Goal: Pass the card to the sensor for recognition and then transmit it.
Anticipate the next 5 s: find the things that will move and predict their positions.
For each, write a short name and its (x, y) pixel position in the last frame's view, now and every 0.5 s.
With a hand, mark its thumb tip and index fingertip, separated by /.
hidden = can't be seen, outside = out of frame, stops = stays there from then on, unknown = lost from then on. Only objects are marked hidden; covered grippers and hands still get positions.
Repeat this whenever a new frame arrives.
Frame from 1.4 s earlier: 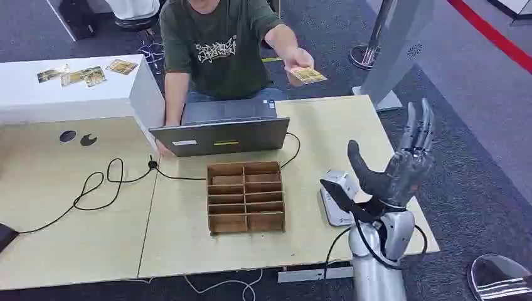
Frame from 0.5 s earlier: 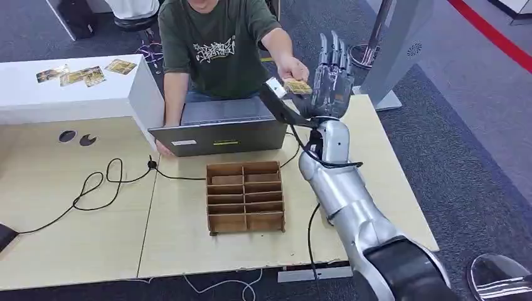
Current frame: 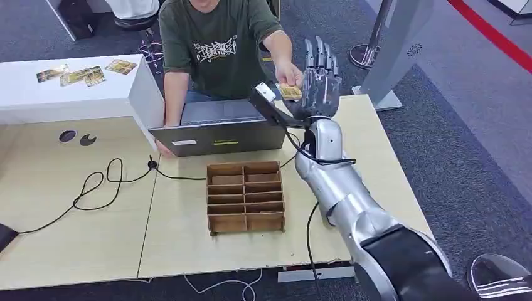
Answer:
gold printed card: (290, 92) (304, 91) (318, 90) (332, 89) (339, 82) (344, 79) (345, 80) (337, 85) (328, 99) (335, 118) (343, 136)
robot hand: (286, 100)/(308, 41) (301, 99)/(326, 42) (316, 98)/(345, 44) (331, 96)/(364, 46) (340, 87)/(356, 67) (346, 84)/(355, 76) (347, 84)/(357, 76) (340, 89)/(349, 82) (332, 103)/(340, 96) (340, 121)/(347, 115) (347, 139)/(355, 133)
human hand on the right: (291, 84)/(296, 89) (302, 84)/(306, 89) (313, 83)/(317, 90) (324, 83)/(327, 90) (331, 78)/(334, 85) (309, 98)/(314, 105) (288, 113)/(295, 124) (283, 115)/(290, 129) stops

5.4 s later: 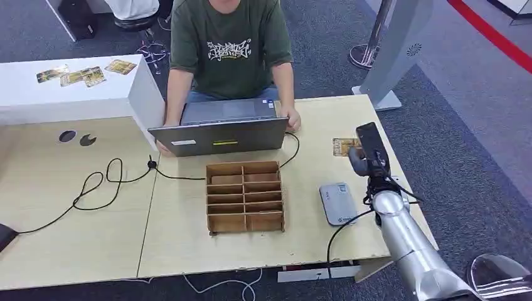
gold printed card: (347, 147) (358, 169) (362, 186) (360, 194) (352, 199) (343, 200) (336, 196) (328, 192) (334, 186) (338, 189) (341, 193)
robot hand: (352, 150)/(359, 144) (364, 171)/(369, 165) (368, 188)/(373, 182) (368, 197)/(372, 190) (360, 202)/(364, 196) (351, 203)/(355, 196) (344, 198)/(348, 192) (336, 194)/(341, 187) (343, 188)/(347, 181) (346, 192)/(350, 184) (349, 195)/(353, 188)

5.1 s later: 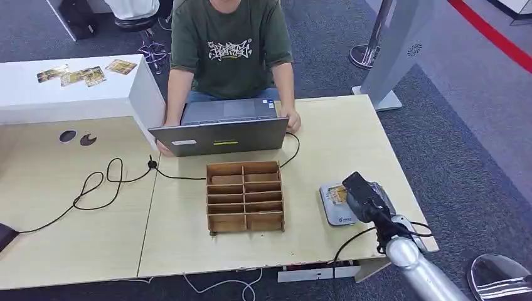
gold printed card: (342, 194) (337, 196) (334, 197) (332, 196) (330, 196) (330, 192) (329, 189) (331, 173) (322, 138) (306, 101) (298, 76)
robot hand: (349, 196)/(354, 189) (345, 196)/(349, 190) (342, 196)/(347, 190) (339, 195)/(344, 190) (338, 193)/(343, 189) (337, 191)/(342, 187) (337, 189)/(342, 184) (340, 175)/(344, 168) (326, 141)/(337, 131) (310, 105)/(321, 94) (300, 79)/(312, 67)
human hand on the right: (283, 115)/(290, 131) (283, 115)/(290, 130) (283, 115)/(290, 130) (283, 115)/(290, 130) (283, 115)/(290, 130) (283, 115)/(290, 130) (283, 115)/(290, 130) (283, 115)/(290, 130) (283, 115)/(290, 130) (288, 96)/(296, 102) (290, 68)/(296, 73)

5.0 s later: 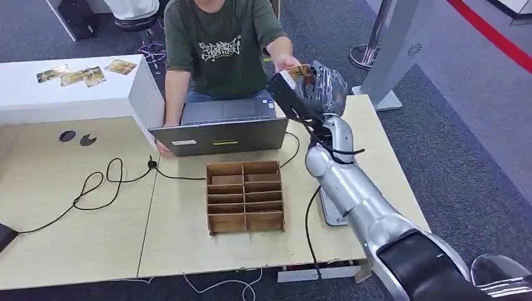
gold printed card: (298, 76) (300, 58) (309, 51) (305, 48) (301, 45) (254, 50) (196, 57) (139, 64) (127, 66) stops
robot hand: (300, 79)/(312, 67) (303, 61)/(314, 50) (315, 55)/(326, 42) (313, 59)/(332, 34) (312, 62)/(339, 27) (312, 71)/(343, 32) (313, 81)/(346, 41) (314, 91)/(349, 49) (321, 121)/(358, 78) (330, 155)/(367, 111) (340, 183)/(380, 140)
human hand on the right: (290, 68)/(296, 73) (290, 61)/(296, 67) (299, 52)/(304, 60) (296, 49)/(301, 56) (293, 45)/(298, 52) (266, 50)/(271, 58) (234, 59)/(238, 67) (201, 67)/(205, 75) (235, 87)/(240, 94) (265, 100)/(270, 106) (264, 100)/(269, 106)

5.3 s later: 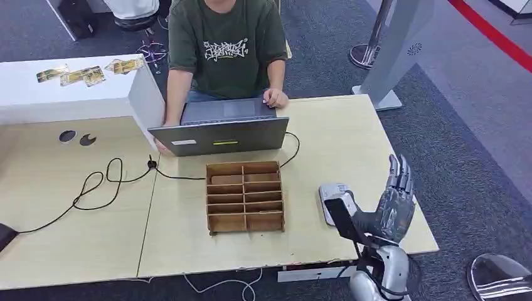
robot hand: (348, 194)/(391, 156) (359, 220)/(403, 183) (347, 239)/(382, 195) (330, 236)/(357, 190) (312, 233)/(332, 185) (295, 227)/(314, 179) (282, 227)/(298, 178) (271, 230)/(283, 180) (277, 233)/(283, 185) (281, 230)/(287, 182) (278, 227)/(288, 178)

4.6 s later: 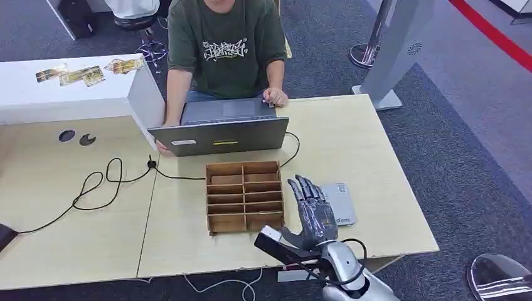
robot hand: (282, 229)/(289, 180) (278, 227)/(288, 177) (273, 223)/(280, 171) (272, 225)/(280, 174) (272, 227)/(280, 178) (273, 230)/(281, 181) (272, 233)/(281, 184) (266, 233)/(274, 184) (268, 232)/(275, 183) (271, 232)/(276, 183) (273, 231)/(276, 183)

